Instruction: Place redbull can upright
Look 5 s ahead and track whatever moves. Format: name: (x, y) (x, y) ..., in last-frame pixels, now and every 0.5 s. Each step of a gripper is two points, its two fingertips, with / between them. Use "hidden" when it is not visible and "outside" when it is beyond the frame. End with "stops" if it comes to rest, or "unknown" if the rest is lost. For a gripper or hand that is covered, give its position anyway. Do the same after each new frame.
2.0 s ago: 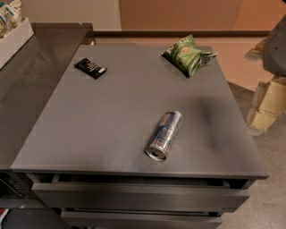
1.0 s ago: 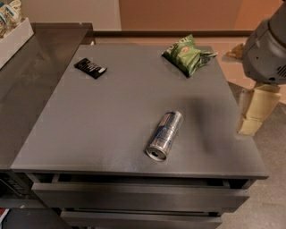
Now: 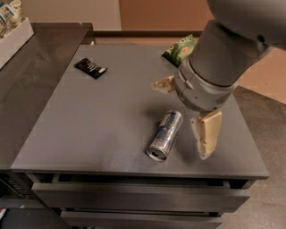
silver and blue Red Bull can: (164, 136) (164, 136) (164, 136) (164, 136) (163, 135) (161, 134) (160, 132) (158, 130) (157, 127) (153, 112) (147, 98)
robot gripper with beige fingers: (151, 87)/(202, 158) (129, 107)/(193, 165) (117, 122)/(188, 165) (117, 127)/(187, 163) (127, 132)/(178, 157) (137, 138)/(167, 153) (142, 140)/(165, 152) (140, 137)/(164, 151) (139, 133)/(162, 149) (134, 113)/(154, 134) (126, 93)/(142, 119)

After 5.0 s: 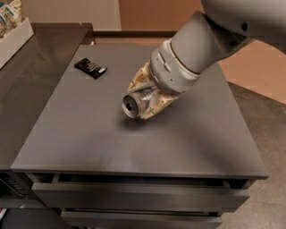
silver and blue Red Bull can: (147, 98) (146, 90) (145, 87) (146, 88) (147, 84) (150, 76) (151, 72) (147, 72) (143, 72) (140, 75) (137, 77)
robot gripper with beige fingers: (126, 93)/(142, 119) (126, 81)/(136, 108) (126, 75)/(132, 102) (127, 75)/(132, 102) (130, 70)/(132, 96) (137, 61)/(135, 84) (140, 55)/(136, 74) (139, 55)/(134, 73) (138, 56)/(131, 71) (136, 58)/(129, 73) (134, 61)/(126, 74)

